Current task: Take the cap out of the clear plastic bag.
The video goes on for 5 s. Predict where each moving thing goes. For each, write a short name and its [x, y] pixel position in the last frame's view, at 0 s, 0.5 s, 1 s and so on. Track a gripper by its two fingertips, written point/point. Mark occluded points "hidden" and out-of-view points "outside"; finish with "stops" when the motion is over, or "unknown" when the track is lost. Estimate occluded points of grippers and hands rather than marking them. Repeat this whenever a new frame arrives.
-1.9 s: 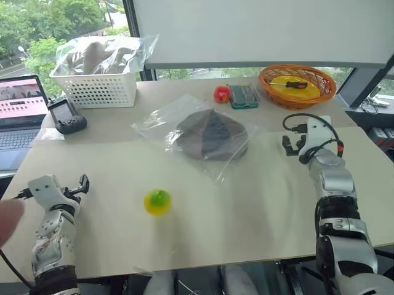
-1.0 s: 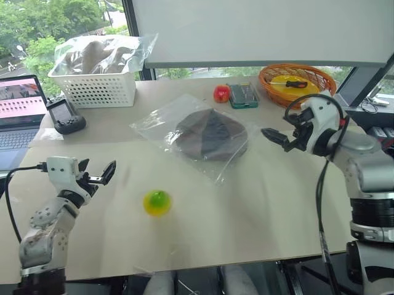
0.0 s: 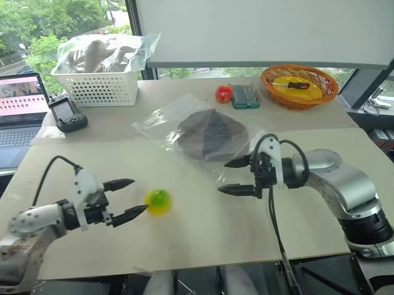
yellow-green pear: [158, 202] [156, 201] [157, 197] [157, 196] [158, 195] [152, 183] [151, 172] [157, 170] [157, 169] [151, 164] [142, 152]
left gripper: [135, 181]/[148, 205] [153, 182]/[164, 206] [160, 183]/[166, 197] [161, 182]/[166, 194] [161, 180]/[166, 191] [149, 161]/[156, 169] [146, 158]/[154, 164] [142, 156]/[159, 170] [151, 157]/[169, 171] [151, 154]/[168, 167] [140, 146]/[159, 154]
right gripper: [217, 189]/[224, 165] [219, 186]/[227, 163] [219, 185]/[228, 162] [219, 185]/[229, 162] [219, 185]/[229, 162] [218, 185]/[228, 163] [217, 185]/[227, 162] [218, 184]/[228, 162] [218, 183]/[228, 161] stops

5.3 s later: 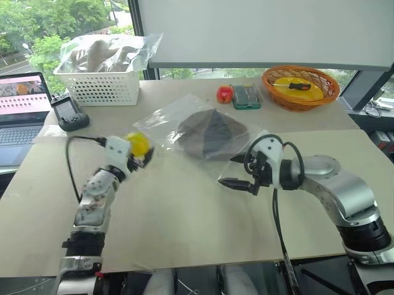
yellow-green pear: [137, 144] [109, 124] [118, 137] hidden hidden [116, 138] [112, 139] [109, 140] [106, 141] [108, 141] [110, 140]
brown cap: [214, 135] [215, 135] [215, 135] [212, 134] [211, 134] [212, 135] [208, 134] [205, 134] [201, 134] [198, 133] [196, 132]
clear plastic bag: [201, 135] [202, 135] [202, 135] [199, 134] [198, 134] [199, 135] [195, 134] [191, 134] [187, 133] stops
red apple: [225, 95] [226, 93] [226, 93] [222, 93] [221, 94] [223, 94] [219, 93] [216, 93] [213, 93] [214, 94] [218, 94]
left gripper: [134, 141]/[153, 147] [102, 122]/[123, 125] [107, 132]/[129, 133] [125, 120]/[149, 130] [144, 133]/[165, 152] [158, 164]/[173, 190] [168, 162]/[182, 189] [171, 160]/[186, 187] [174, 159]/[189, 186] stops
right gripper: [217, 180]/[230, 159] [216, 179]/[229, 159] [217, 179]/[230, 159] [219, 177]/[231, 156] [230, 172]/[242, 152] [248, 160]/[255, 140] [249, 151]/[246, 132] [238, 154]/[236, 139] [227, 156]/[225, 146] [221, 155]/[221, 148] [211, 160]/[212, 155]

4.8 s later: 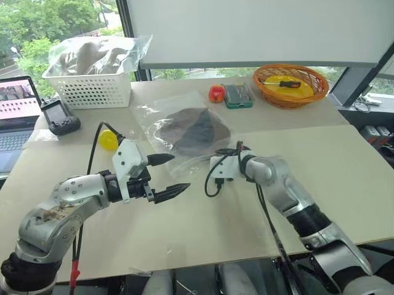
brown cap: [195, 132] [198, 133] [197, 133] [195, 133] [194, 133] [190, 137] [182, 146] stops
clear plastic bag: [185, 131] [188, 132] [188, 130] [185, 130] [183, 130] [182, 132] [179, 138] [177, 138] [177, 137] stops
left gripper: [175, 156]/[191, 183] [174, 159]/[189, 185] [173, 160]/[188, 186] [172, 159]/[188, 185] [172, 159]/[188, 185] [172, 160]/[188, 185] [170, 160]/[187, 186] [169, 160]/[185, 185] [172, 172]/[187, 199] [173, 179]/[188, 205] [175, 184]/[188, 211]
right gripper: [214, 157]/[215, 151] [207, 165]/[208, 160] [233, 159]/[232, 142] [231, 157]/[233, 143] [230, 155]/[232, 146] [223, 158]/[224, 153] [206, 166]/[207, 163] [219, 168]/[220, 166] [207, 158]/[207, 155] [209, 157]/[210, 155] [206, 159]/[207, 157]

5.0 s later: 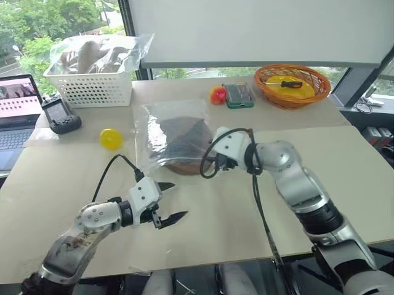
brown cap: [181, 146] [180, 145] [180, 145] [180, 145] [180, 145] [180, 145] [182, 146] [183, 146] [187, 145] [189, 144] [190, 147]
clear plastic bag: [174, 136] [173, 136] [173, 137] [172, 137] [174, 136] [175, 135] [179, 136] [182, 136] [185, 135] [188, 133] [198, 131]
left gripper: [175, 184]/[188, 211] [166, 175]/[177, 200] [168, 175]/[179, 200] [169, 175]/[180, 200] [173, 170]/[188, 188] [180, 167]/[201, 173] [157, 162]/[159, 165] [179, 157]/[177, 173] [188, 160]/[189, 169] [194, 164]/[195, 167] [193, 168]/[193, 170]
right gripper: [206, 159]/[207, 157] [205, 151]/[206, 149] [209, 165]/[210, 159] [203, 160]/[205, 153] [201, 154]/[202, 151] stops

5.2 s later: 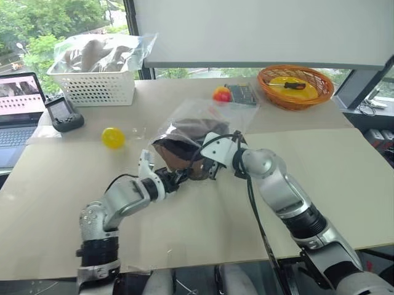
yellow-green pear: [113, 138] [114, 138] [109, 139] [102, 140] [103, 139] [105, 138] hidden hidden hidden hidden hidden
brown cap: [191, 148] [177, 155] [164, 180] [143, 204] [92, 200] [72, 171] [109, 138] [130, 136] [128, 134] [129, 136] [131, 136]
clear plastic bag: [202, 130] [185, 131] [175, 133] [177, 128] [177, 127] [182, 128] [188, 129] [190, 129] [190, 130] [197, 137] [200, 141]
red apple: [222, 95] [221, 95] [216, 94] [208, 88] [210, 89] [213, 90] stops
left gripper: [192, 169]/[193, 171] [177, 176]/[178, 179] [155, 204]/[156, 206] [126, 235]/[126, 237] [87, 236]/[87, 238] [78, 207]/[78, 210] [117, 169]/[118, 172] [146, 156]/[147, 158] [148, 151]/[150, 154] [134, 157]/[135, 163] [136, 159]/[135, 164]
right gripper: [203, 154]/[203, 152] [201, 154]/[202, 152] [202, 154]/[202, 152] [202, 155]/[203, 152] [203, 155]/[203, 152] [205, 154]/[206, 151] [207, 153]/[208, 151] [207, 154]/[208, 152] [207, 156]/[207, 153] [226, 156]/[228, 154] [218, 167]/[228, 156]

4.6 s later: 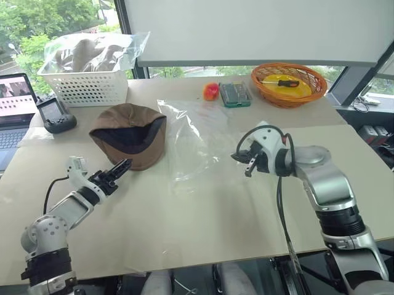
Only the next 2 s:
clear plastic bag: [198, 139] [201, 142] [204, 142] stops
left gripper: [131, 159]/[131, 165] [137, 159]/[136, 164] [86, 175]/[103, 174] [42, 188]/[71, 181] [28, 187]/[53, 182]
right gripper: [231, 156]/[233, 154] [214, 170]/[227, 156] [247, 147]/[266, 135] [275, 133]/[298, 123] [278, 147]/[299, 144]

